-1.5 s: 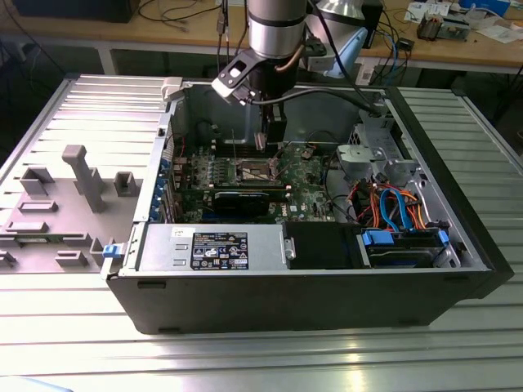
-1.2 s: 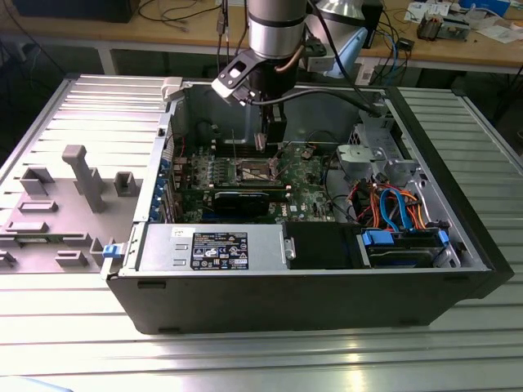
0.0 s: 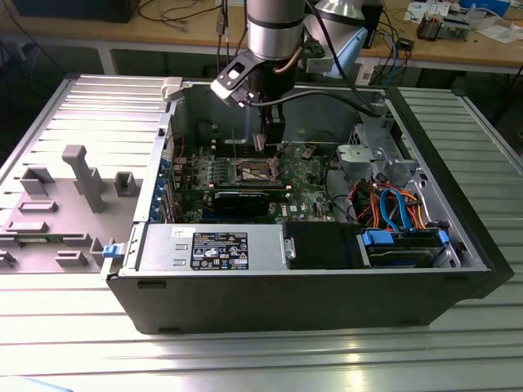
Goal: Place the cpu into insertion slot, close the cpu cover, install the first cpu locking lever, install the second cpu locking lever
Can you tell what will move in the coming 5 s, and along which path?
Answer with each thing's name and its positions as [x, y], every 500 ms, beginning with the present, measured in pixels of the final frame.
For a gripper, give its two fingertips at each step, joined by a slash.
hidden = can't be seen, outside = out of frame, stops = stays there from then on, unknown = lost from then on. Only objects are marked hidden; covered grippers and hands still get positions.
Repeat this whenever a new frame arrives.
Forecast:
square CPU chip: [268, 147] [268, 147] [268, 147] [267, 147] [267, 147] [267, 146] [266, 145] [265, 146] [262, 149] [261, 152] [260, 156]
gripper: [270, 153]/[267, 137] [269, 153]/[266, 137] [269, 153]/[266, 137] [269, 153]/[266, 137] [269, 153]/[266, 137] [269, 152]/[265, 136] [268, 150]/[265, 135] [267, 151]/[265, 136] [266, 155]/[264, 140] [263, 159]/[261, 144] [262, 163]/[260, 147]

